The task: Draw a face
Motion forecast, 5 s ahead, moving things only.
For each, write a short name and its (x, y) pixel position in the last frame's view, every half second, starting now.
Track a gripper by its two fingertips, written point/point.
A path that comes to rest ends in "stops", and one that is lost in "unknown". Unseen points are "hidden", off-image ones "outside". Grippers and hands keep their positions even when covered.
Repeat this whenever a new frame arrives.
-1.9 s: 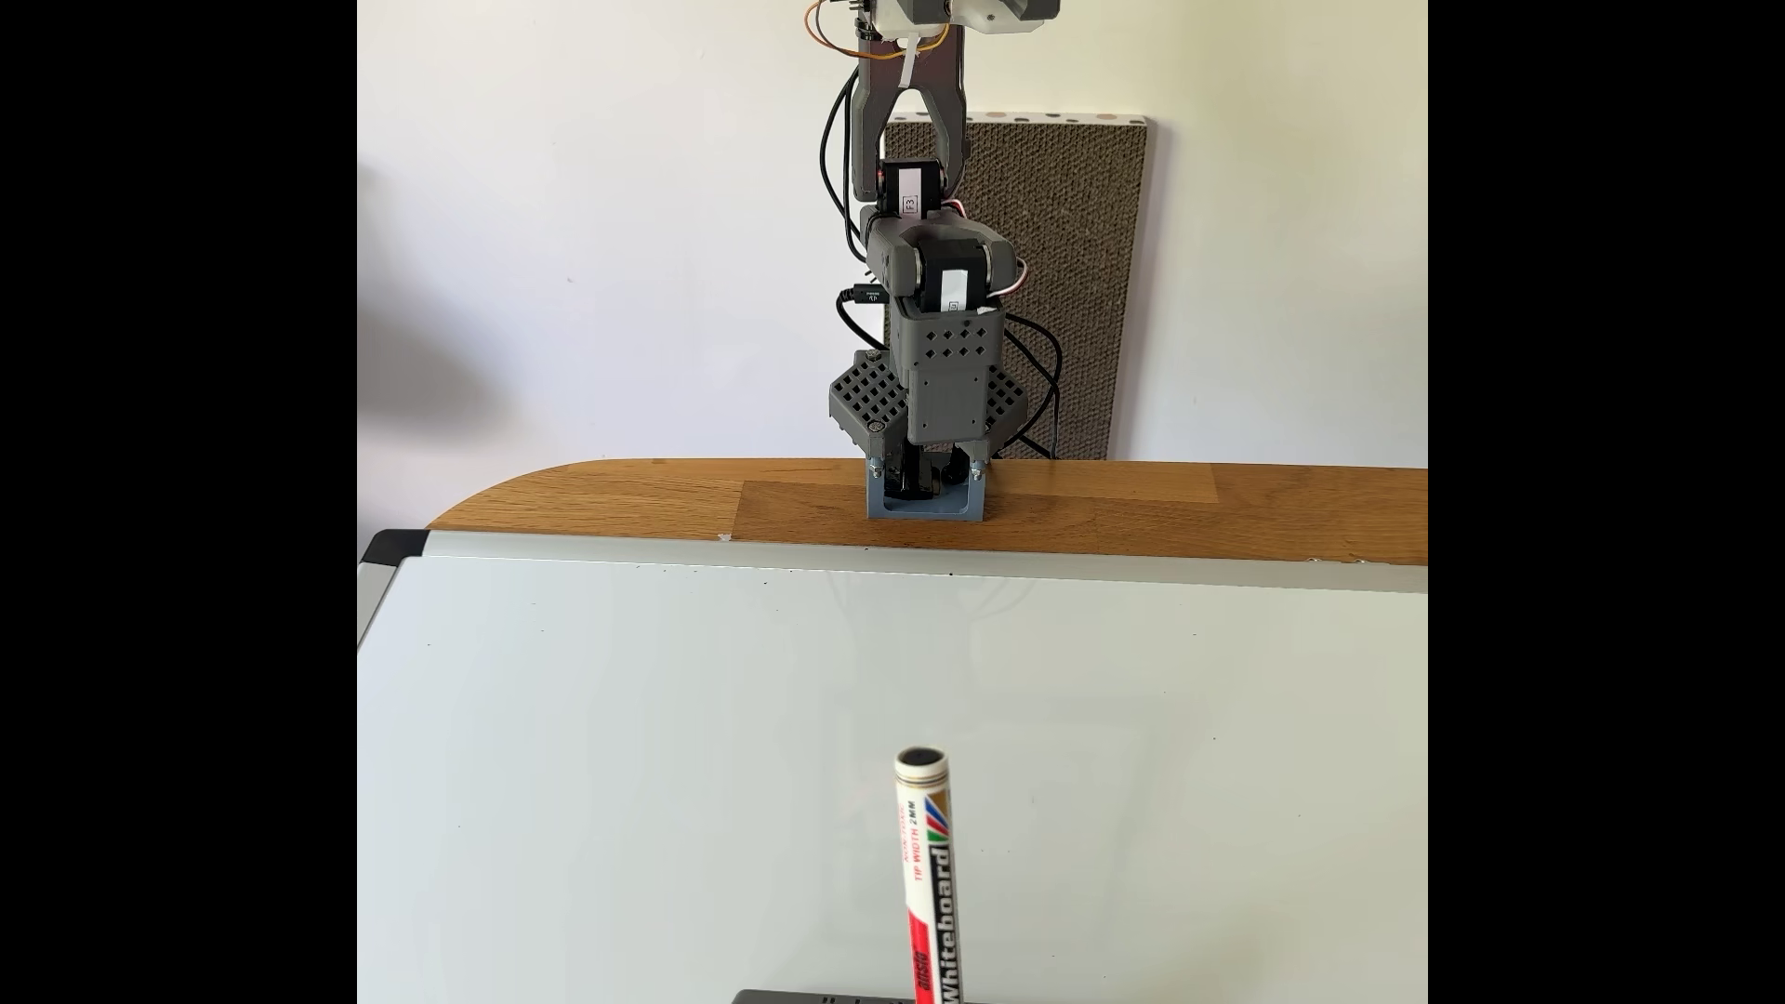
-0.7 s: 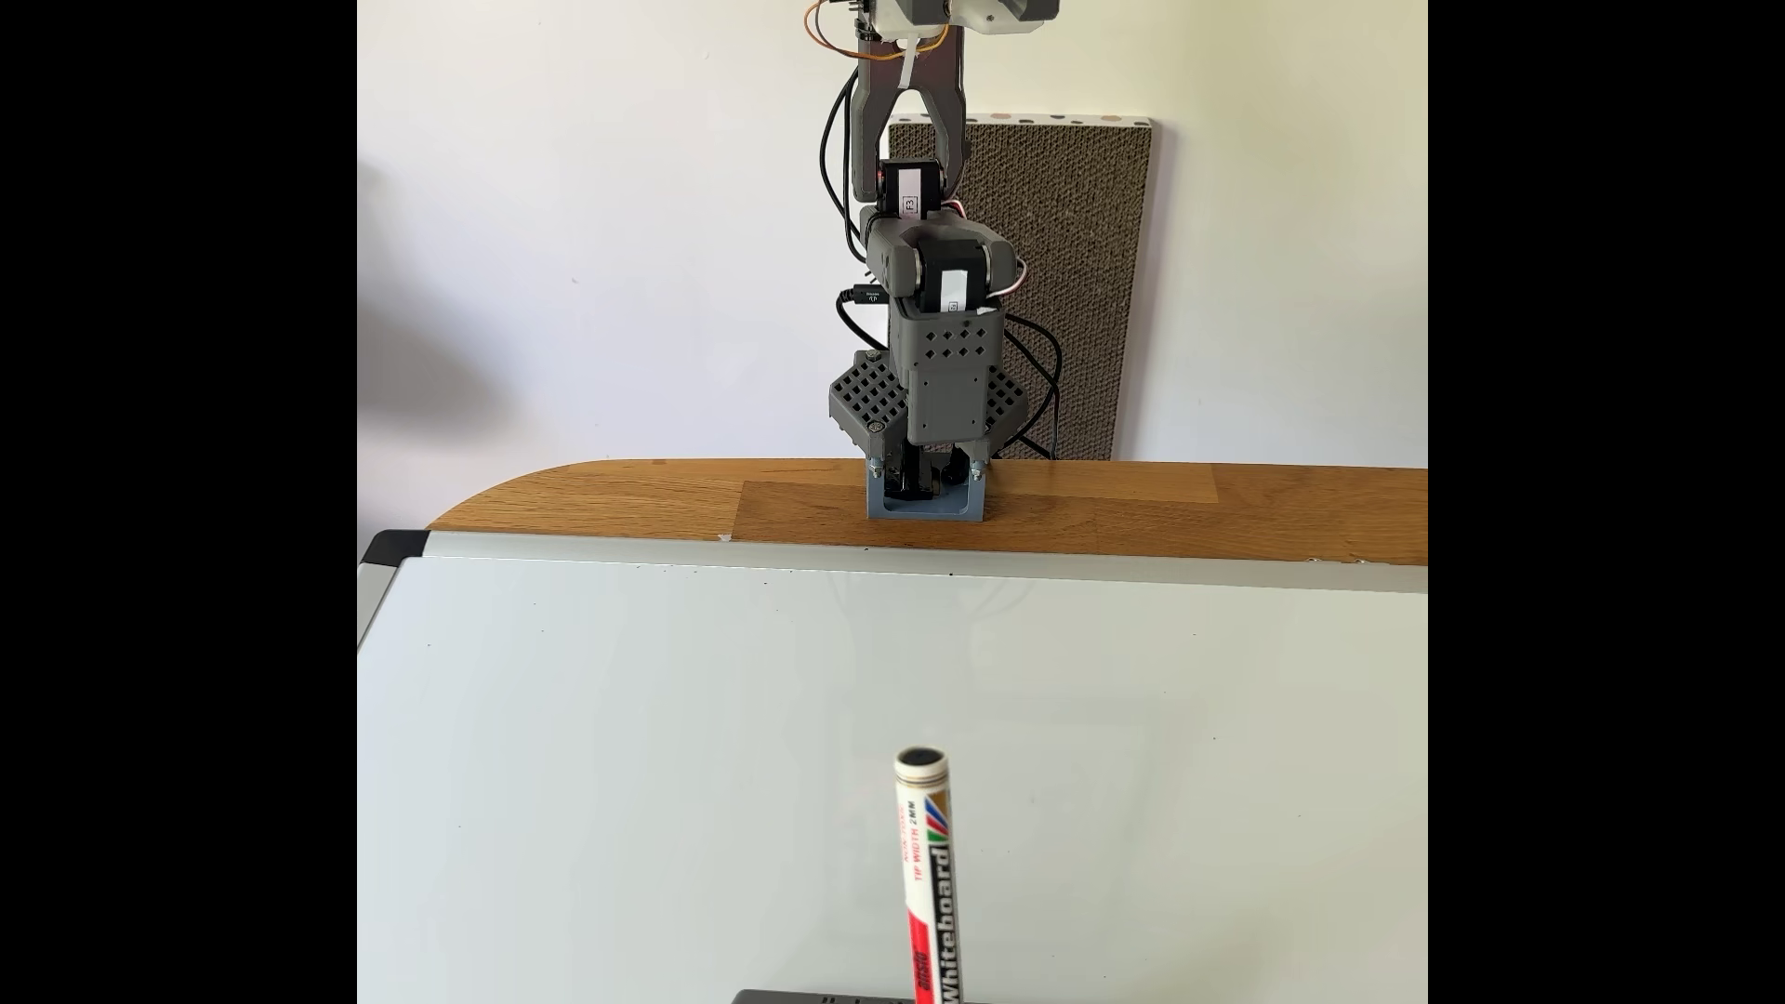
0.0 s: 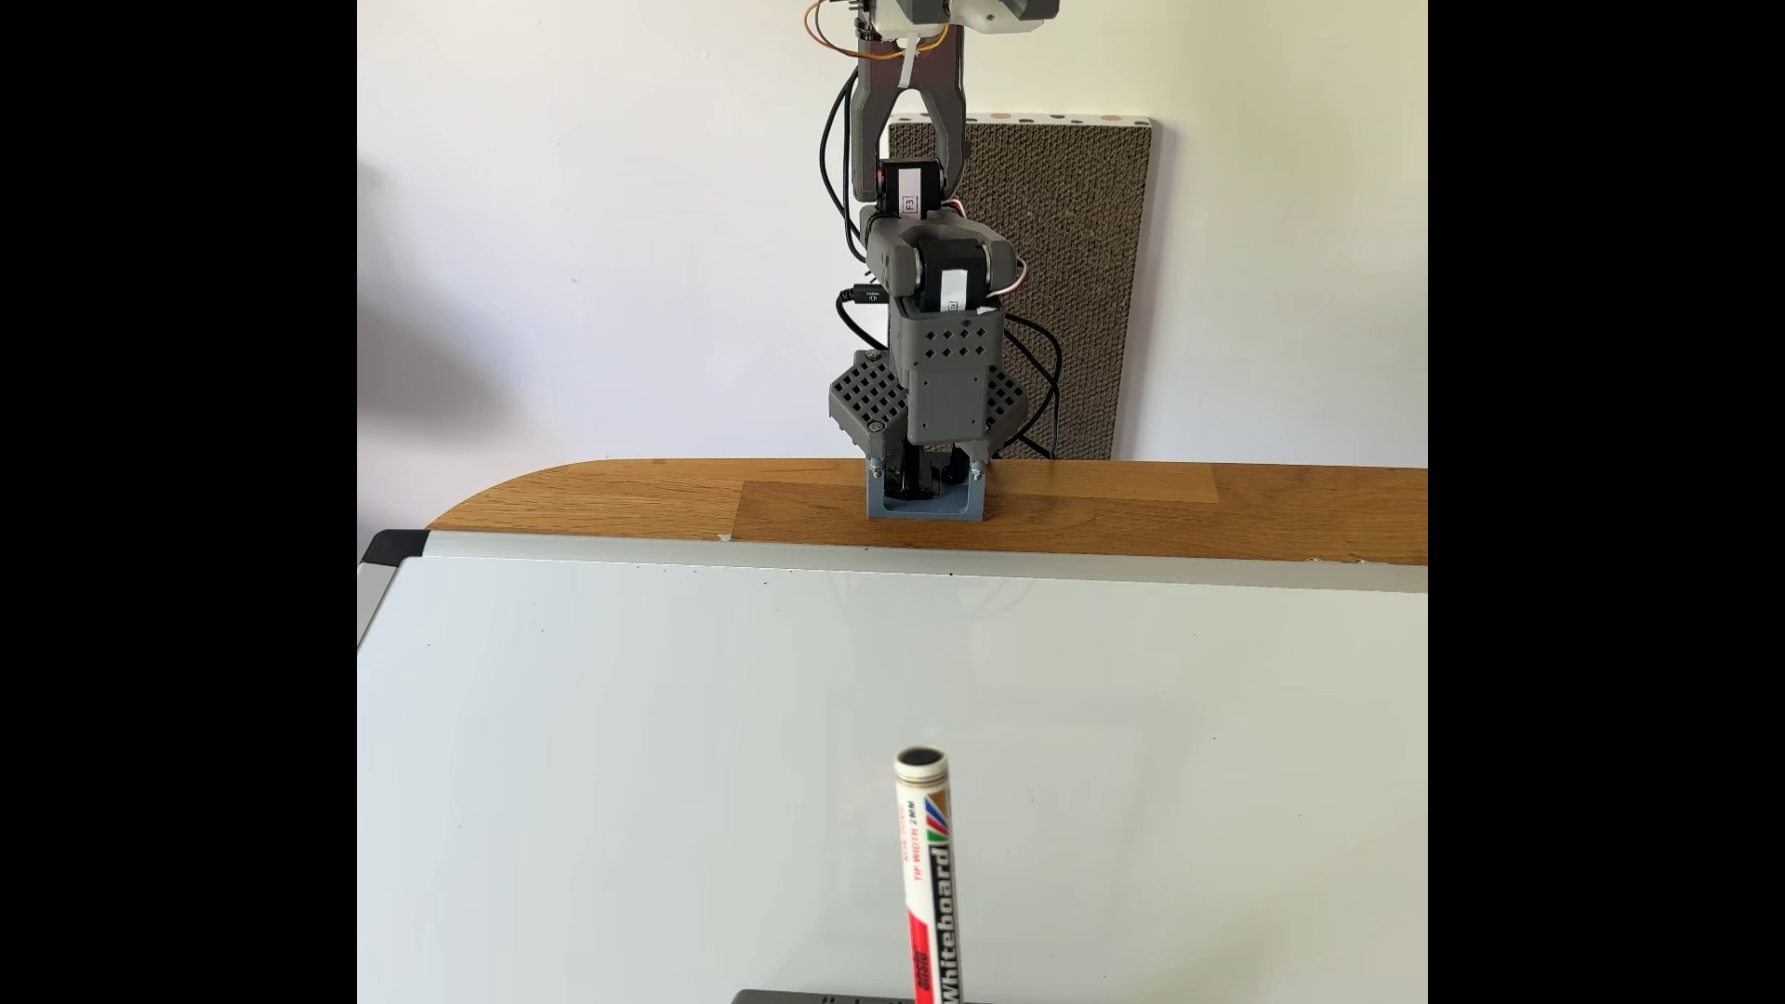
gripper: (966, 42)/outside (966, 42)/outside (966, 42)/outside (966, 42)/outside (961, 37)/outside (957, 63)/outside (962, 283)/(1045, 14) (997, 503)/(1113, 372) (952, 623)/(1043, 611) (954, 681)/(1051, 718) (950, 718)/(1042, 799)

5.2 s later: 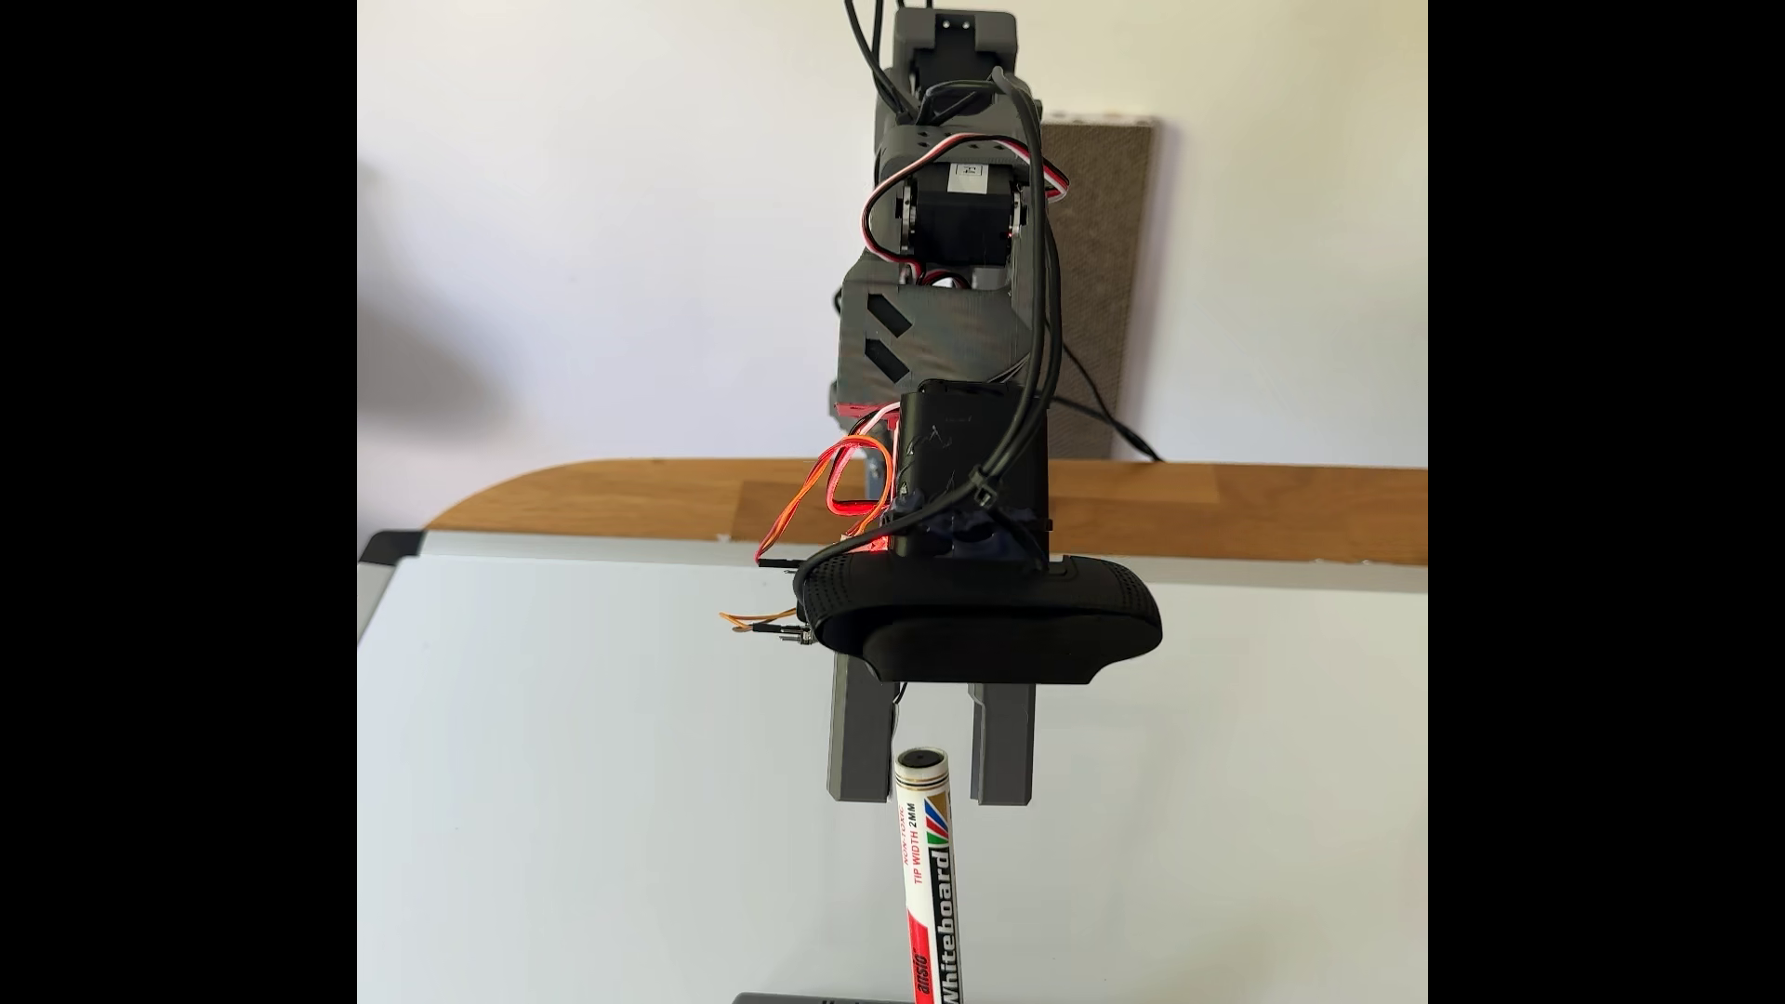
gripper: (949, 711)/(1038, 815) (949, 708)/(1037, 821) (938, 708)/(1018, 835) (936, 718)/(1027, 862) (934, 712)/(1044, 859) (935, 733)/(1046, 912) (934, 724)/(1044, 914) (934, 730)/(1043, 927) (923, 756)/(1007, 934) stops

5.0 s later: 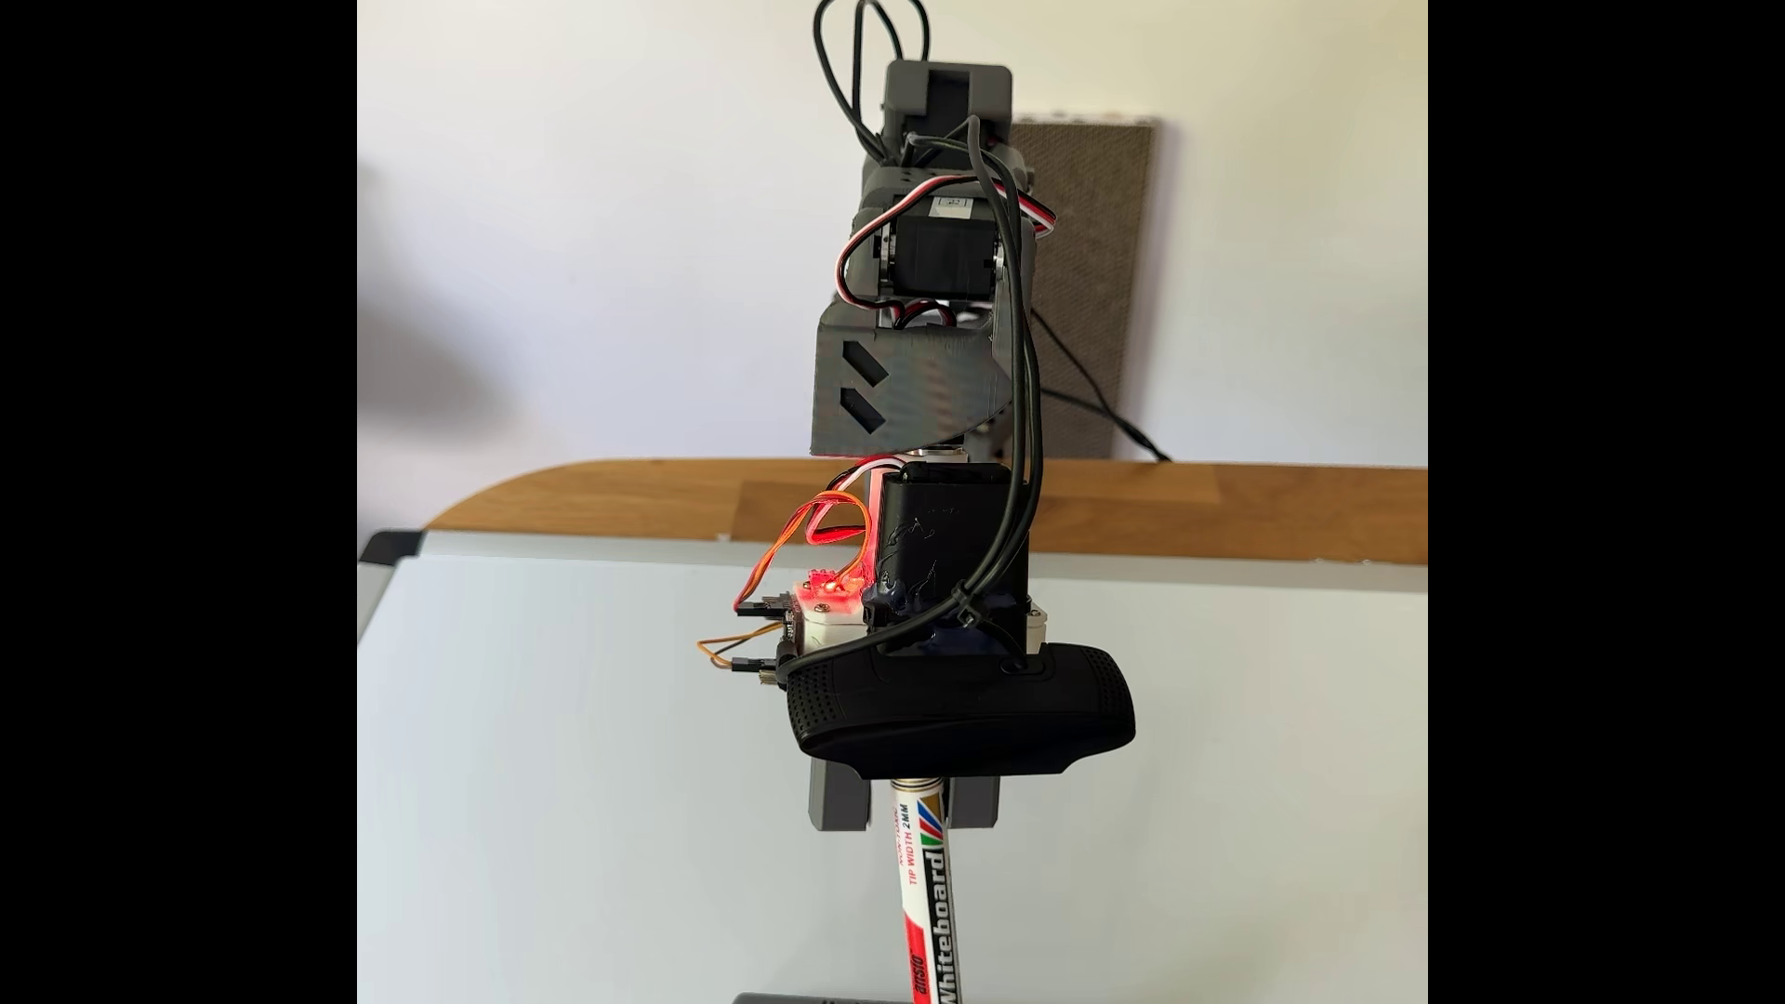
whiteboard marker: (929, 912) (923, 912) (931, 912) (938, 912) (940, 912) (940, 911) (933, 887) (971, 732) (1045, 576) (1081, 572) (1111, 603)
gripper: (925, 767)/(1002, 934) (925, 805)/(974, 903) (925, 812)/(949, 862) (926, 802)/(938, 826) (926, 796)/(927, 798) (926, 795)/(927, 797) (926, 780)/(927, 782) (926, 678)/(927, 679) (1023, 446)/(1025, 446) (1057, 449)/(1059, 450) (1102, 479)/(1105, 479)

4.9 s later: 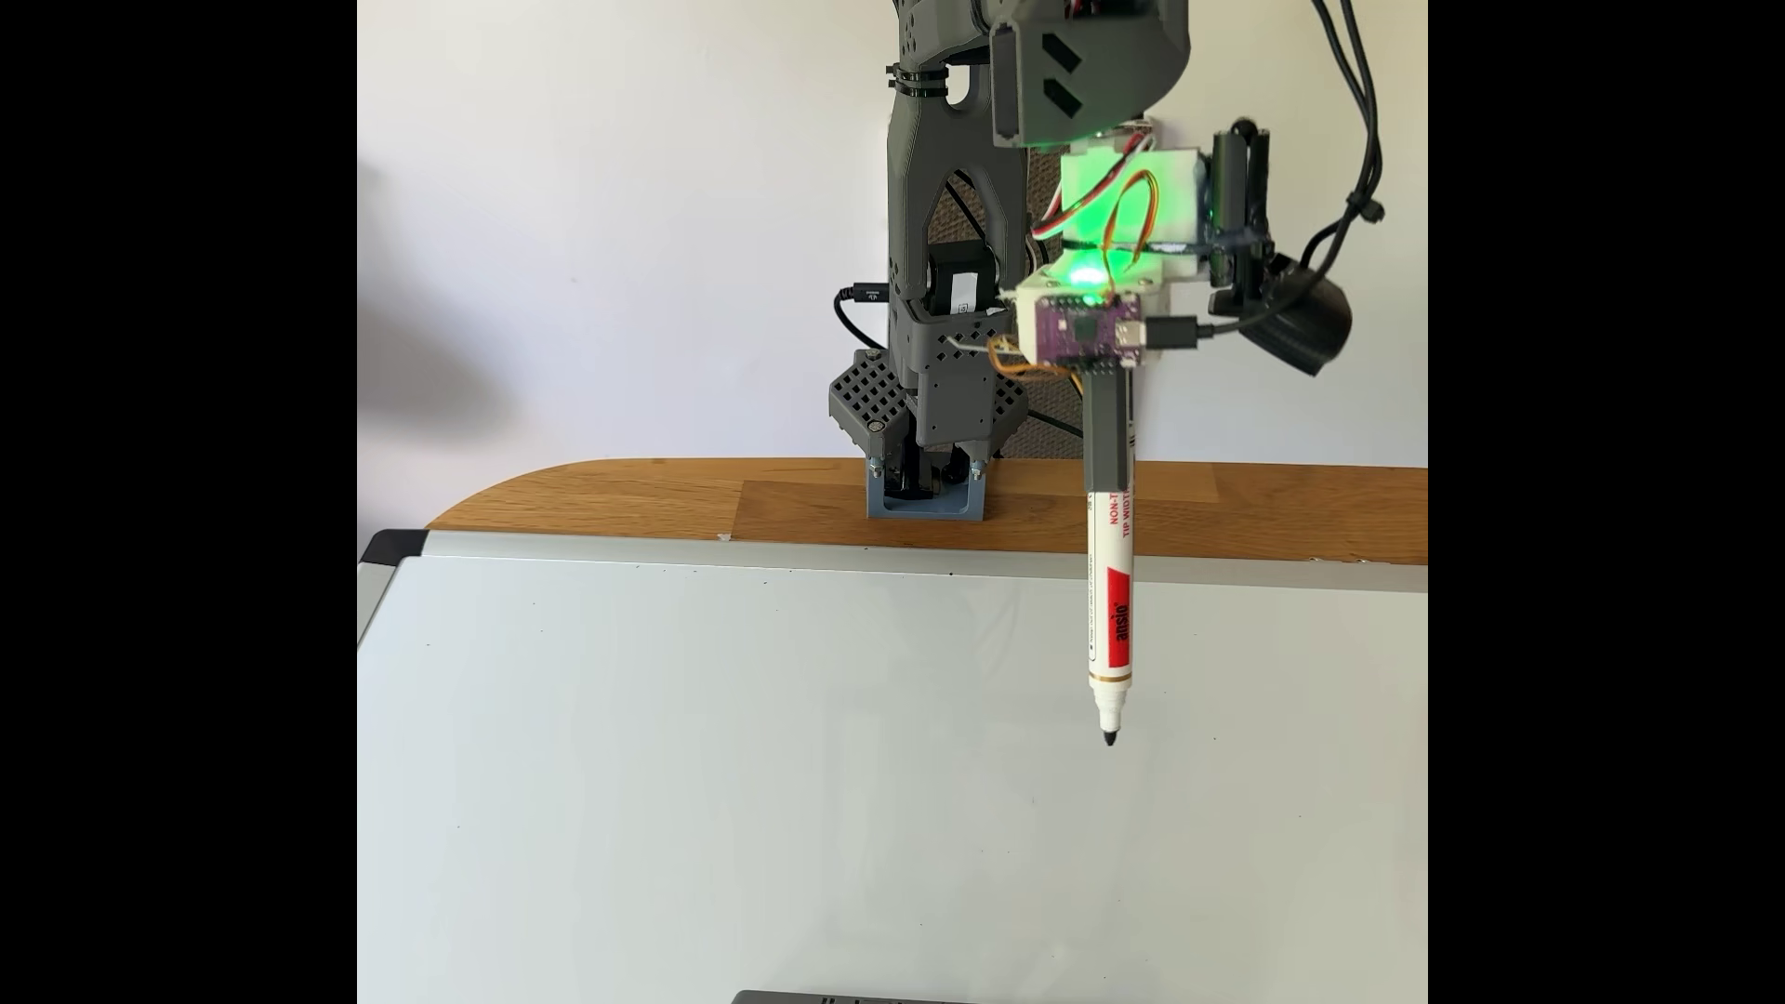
whiteboard marker: (1110, 583) (1117, 684) (1122, 751) (1123, 766) (1124, 781) (1061, 762) (998, 744) (934, 725) (921, 745) (908, 764) (909, 728)
gripper: (1098, 474)/(1102, 474) (1130, 570)/(1133, 570) (1123, 638)/(1126, 638) (1127, 654)/(1130, 653) (1117, 666)/(1121, 665) (1093, 622)/(1096, 622) (1076, 602)/(1079, 602) (942, 610)/(945, 610) (914, 638)/(917, 639) (913, 656)/(917, 656) (915, 619)/(918, 619)

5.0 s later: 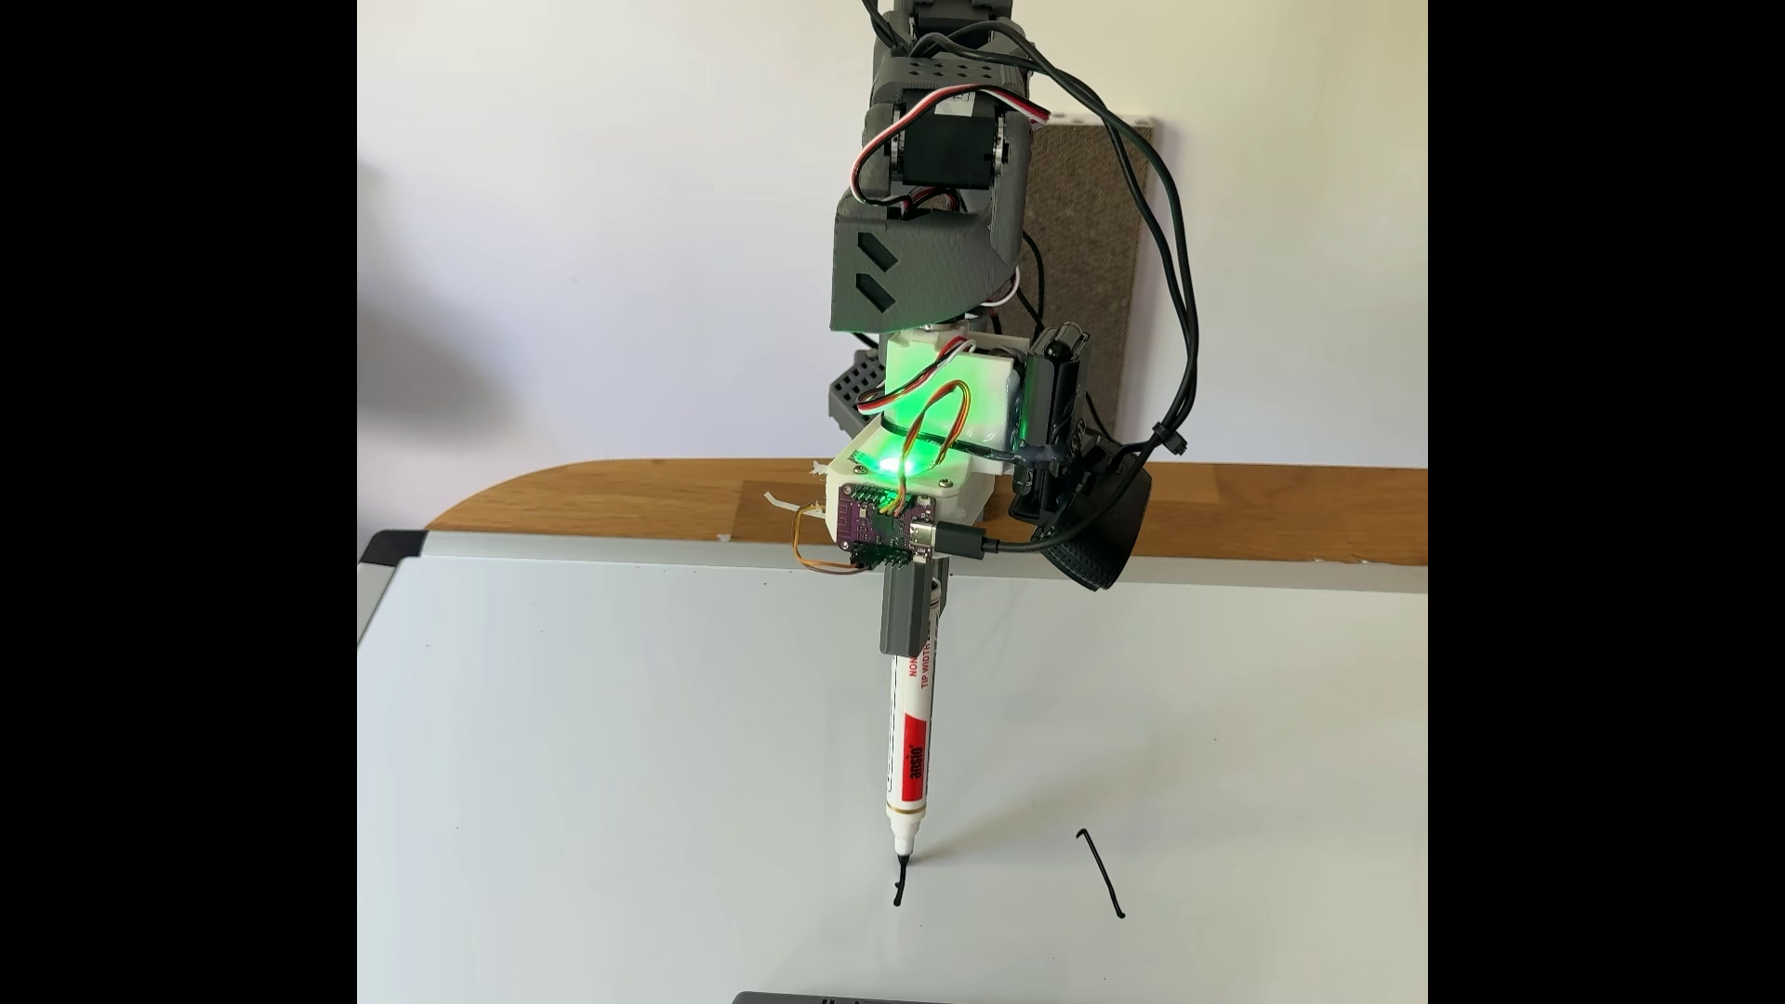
whiteboard marker: (909, 728) (909, 693) (1002, 596) (1115, 554) (1154, 625) (1156, 652) (1126, 660) (1143, 653) (1155, 648) (1090, 667) (993, 675)
gripper: (915, 619)/(918, 619) (915, 585)/(918, 585) (1002, 501)/(1004, 501) (1117, 447)/(1118, 448) (1172, 522)/(1172, 523) (1173, 542)/(1173, 543) (1117, 562)/(1117, 563) (1151, 545)/(1151, 547) (1165, 533)/(1165, 534) (1099, 555)/(1099, 555) (1023, 580)/(1023, 580)

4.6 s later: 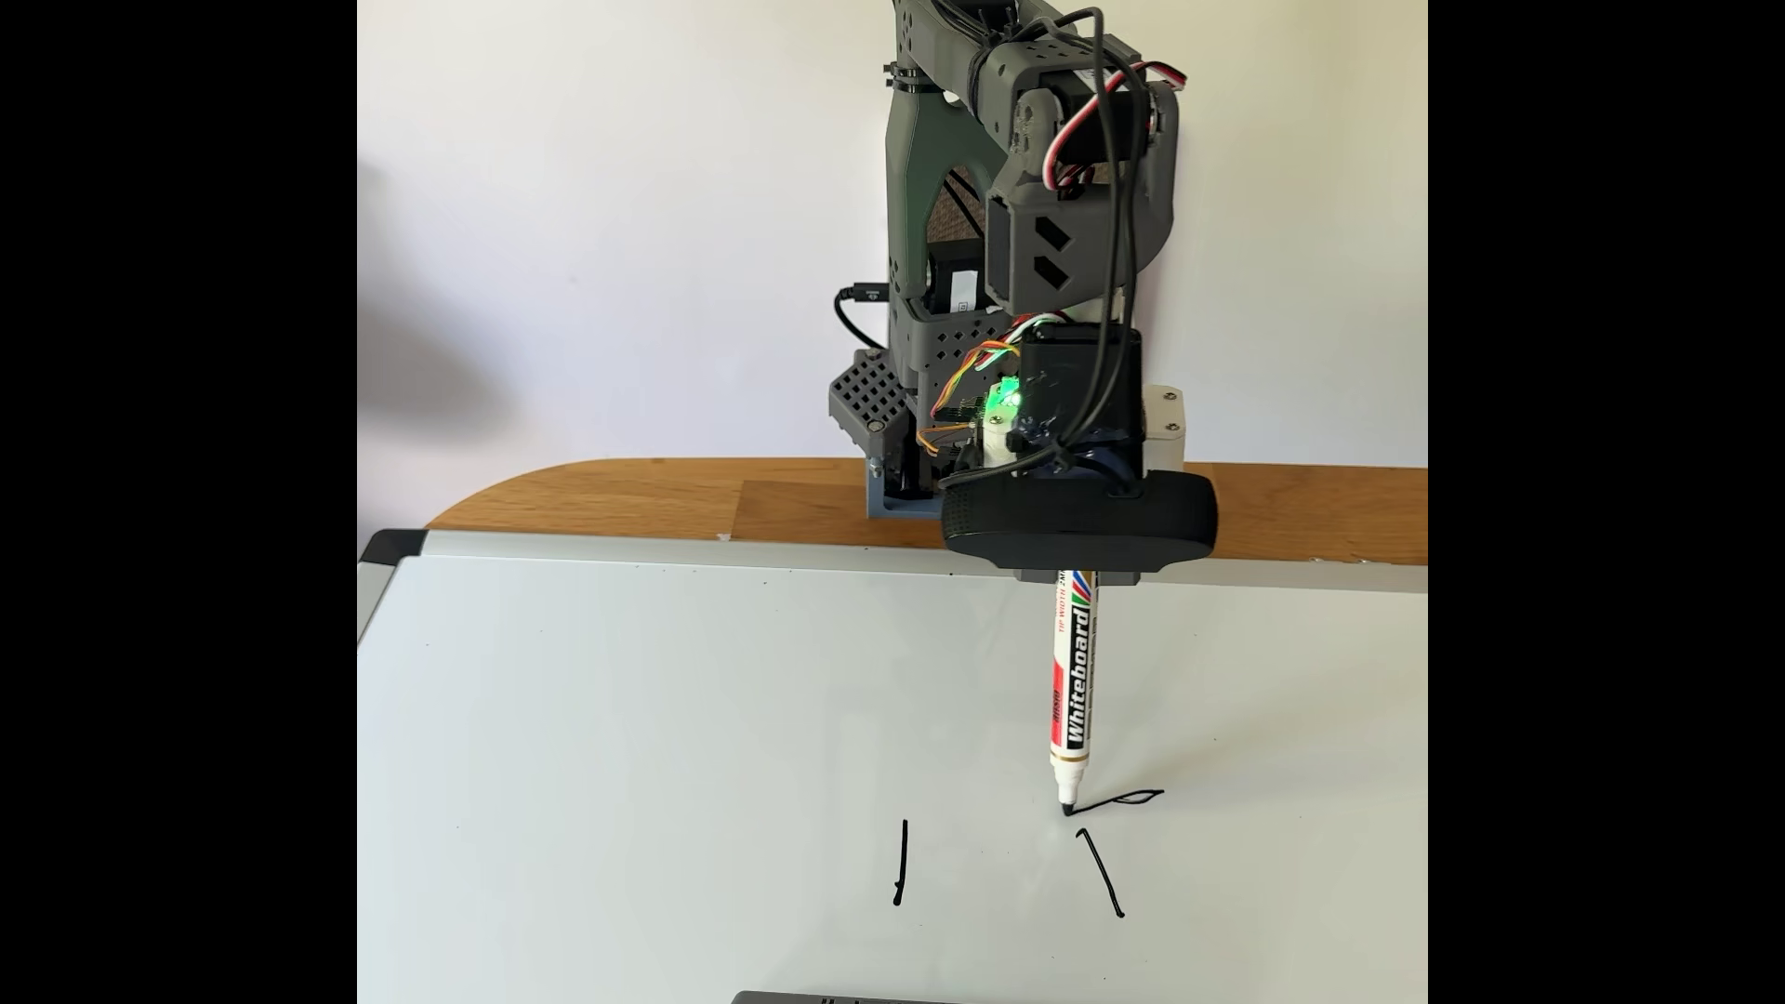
whiteboard marker: (1074, 672) (972, 676) (871, 680) (786, 669) (892, 614) (943, 563) (1052, 350) (1029, 210) (1017, 243) (1015, 216) (1007, 212)
gripper: (1084, 561)/(1084, 561) (995, 583)/(995, 583) (894, 568)/(894, 568) (817, 554)/(817, 555) (905, 523)/(905, 523) (954, 451)/(954, 451) (1024, 306)/(1024, 306) (998, 181)/(998, 181) (992, 194)/(992, 194) (983, 170)/(983, 170) (983, 172)/(983, 165)

